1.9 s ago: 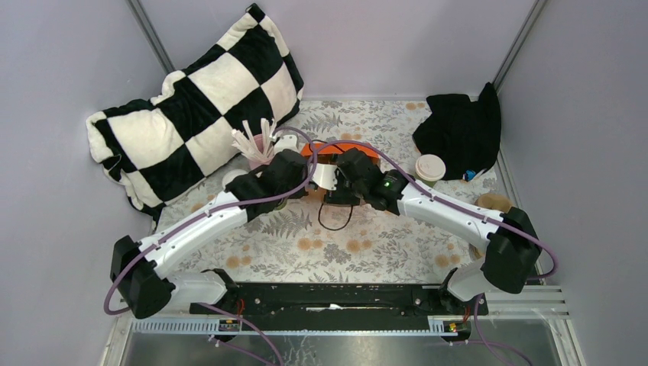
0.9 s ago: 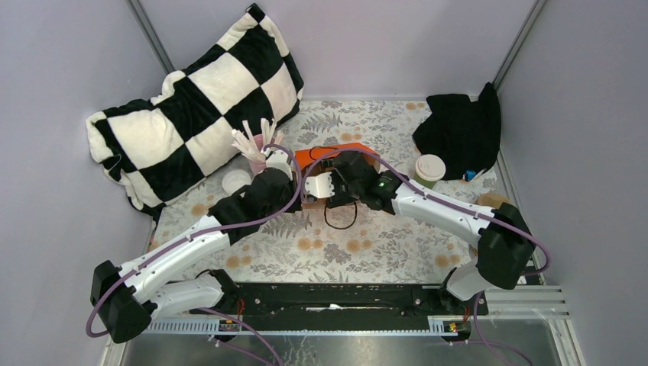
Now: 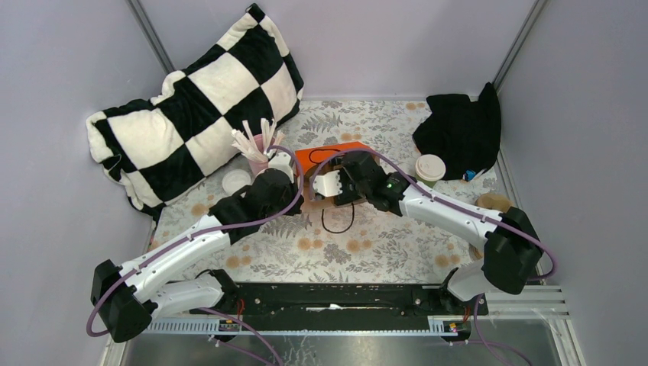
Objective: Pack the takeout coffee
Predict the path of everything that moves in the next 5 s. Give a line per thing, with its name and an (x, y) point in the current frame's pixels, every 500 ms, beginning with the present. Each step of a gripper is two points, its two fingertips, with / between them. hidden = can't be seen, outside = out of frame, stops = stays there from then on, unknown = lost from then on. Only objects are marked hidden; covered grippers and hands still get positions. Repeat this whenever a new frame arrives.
robot's right gripper: (353, 180)/(350, 156) (354, 183)/(352, 159) (354, 182)/(353, 157) (356, 178)/(356, 154) (352, 182)/(353, 158) (350, 182)/(354, 157) (350, 183)/(356, 159) (348, 185)/(362, 160) (415, 163)/(446, 164) (416, 229)/(439, 241) (417, 189)/(448, 201)

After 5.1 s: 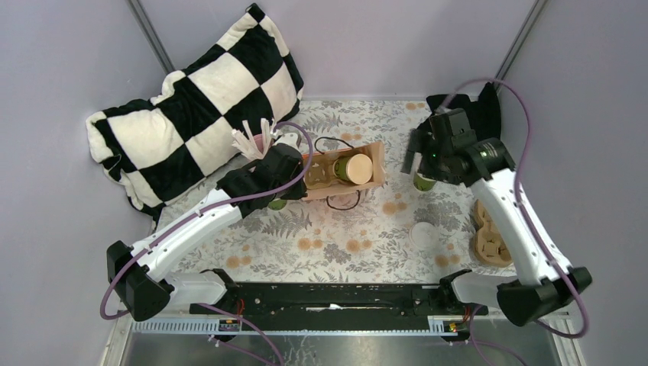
orange paper bag: (342, 172) (342, 172) (339, 169) (337, 165) (339, 158) (332, 150) (319, 140) stops
green paper cup: (353, 169) (353, 169) (350, 166) (348, 162) (379, 146) (401, 166) (400, 225) (400, 225) (397, 226) stops
brown cardboard cup carrier: (335, 171) (335, 171) (333, 170) (331, 167) (333, 160) (332, 157) hidden hidden hidden hidden hidden
robot's left gripper: (305, 188)/(305, 188) (306, 188)/(306, 188) (306, 187)/(306, 187) (306, 186)/(306, 186) (303, 169)/(303, 169) (299, 158)/(299, 158) (293, 148)/(299, 144) (279, 132)/(300, 122) (277, 145)/(302, 140) (289, 172)/(315, 173) (286, 173)/(311, 173)
robot's right gripper: (402, 169)/(434, 176) (345, 180)/(362, 178) (344, 167)/(355, 166) (345, 161)/(345, 161) (359, 142)/(359, 142) (429, 178)/(429, 178) (385, 224)/(385, 224) (368, 210)/(395, 203) (420, 222)/(448, 235) (413, 221)/(435, 241) (417, 224)/(438, 244)

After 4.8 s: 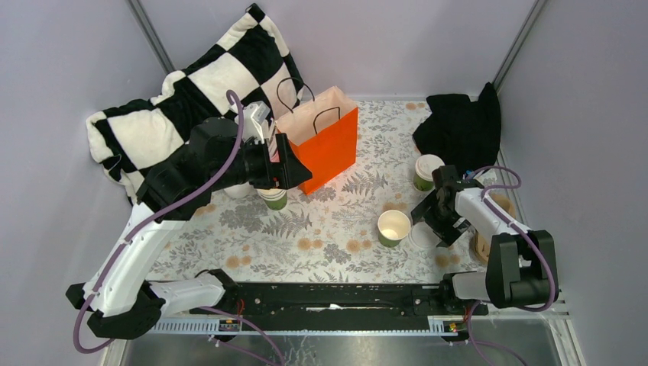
white plastic lid: (424, 236) (424, 236) (430, 228) (399, 210) (388, 222) stops
robot's left gripper: (286, 173)/(311, 173) (286, 173)/(311, 173) (289, 175)/(314, 176) (318, 195)/(343, 199) (321, 199)/(347, 204) (322, 199)/(348, 204) (324, 200)/(350, 205) (327, 202)/(352, 207) (324, 198)/(349, 204) (318, 197)/(344, 203) (318, 198)/(344, 203)
robot's right gripper: (416, 224)/(438, 244) (417, 226)/(437, 245) (423, 217)/(444, 233) (385, 201)/(413, 206) (379, 217)/(409, 219) (382, 216)/(409, 218) (393, 222)/(417, 223) (394, 222)/(424, 223) (371, 224)/(401, 215) (374, 224)/(403, 213) (378, 230)/(406, 218)

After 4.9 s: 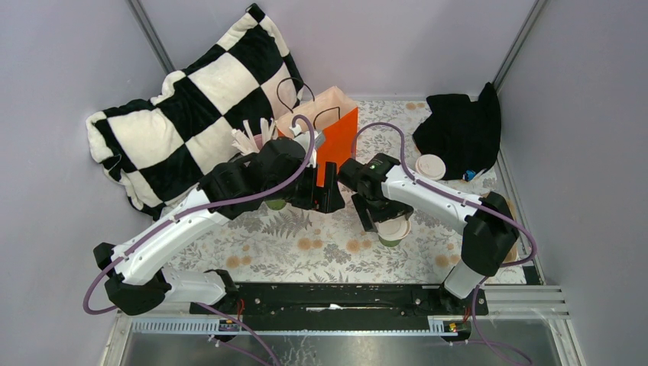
robot's right gripper: (379, 230)/(406, 218) (379, 225)/(407, 213) (380, 227)/(407, 215) (380, 225)/(405, 215) (385, 226)/(413, 218) (385, 224)/(414, 218) (386, 219)/(416, 216) stops

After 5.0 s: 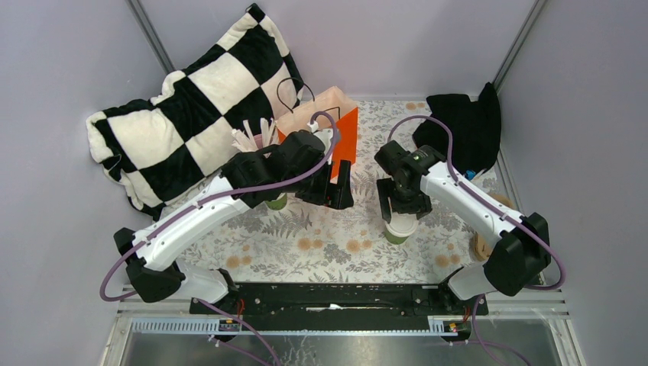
green paper cup: (400, 226) (400, 226) (400, 226) (400, 226) (400, 226) (395, 225) (392, 224) (391, 224) stops
white plastic lid: (402, 221) (402, 222) (401, 221) (401, 221) (401, 221) (396, 220) (393, 219) (392, 219) stops
robot's left gripper: (326, 196)/(353, 202) (327, 196)/(353, 202) (344, 201)/(369, 207) (378, 225)/(395, 224) (378, 221)/(390, 218) (380, 225)/(389, 223) (377, 223)/(385, 221) (376, 222)/(384, 220) (376, 223)/(384, 221) (375, 222)/(383, 220) (372, 222)/(378, 220)
robot's right gripper: (390, 221)/(416, 217) (389, 223)/(417, 219) (402, 206)/(429, 213) (405, 214)/(418, 226) (409, 215)/(416, 223) (404, 215)/(412, 226) (403, 225)/(405, 230) (406, 228)/(412, 236) (407, 230)/(413, 238) (401, 229)/(406, 235) (397, 232)/(399, 235)

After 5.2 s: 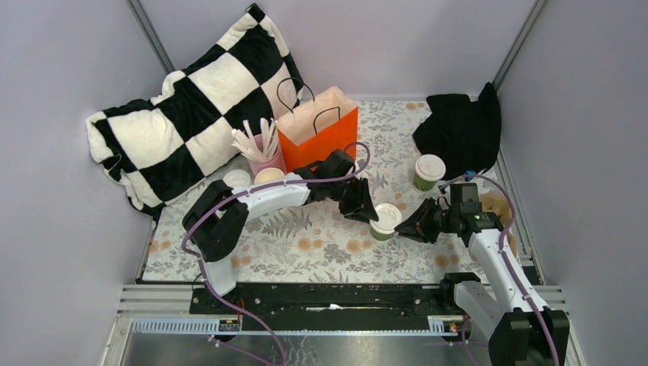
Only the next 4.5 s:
green paper cup: (385, 222) (385, 222) (385, 222) (385, 222) (385, 222) (386, 221) (396, 209) (406, 200) stops
white plastic lid: (386, 217) (386, 217) (386, 217) (386, 217) (386, 217) (386, 216) (397, 209) (407, 201) stops
robot's left gripper: (371, 222)/(378, 220) (361, 214)/(381, 212) (324, 190)/(346, 195) (316, 197)/(340, 201) (313, 199)/(338, 203) (303, 191)/(330, 195) (243, 145)/(267, 133) (273, 142)/(293, 134) (266, 126)/(286, 116) (287, 134)/(305, 127)
robot's right gripper: (396, 230)/(399, 233) (397, 205)/(424, 213) (376, 217)/(406, 213) (374, 221)/(403, 216) (373, 221)/(400, 215) (374, 219)/(400, 214) (385, 209)/(412, 205) (396, 201)/(424, 197) stops

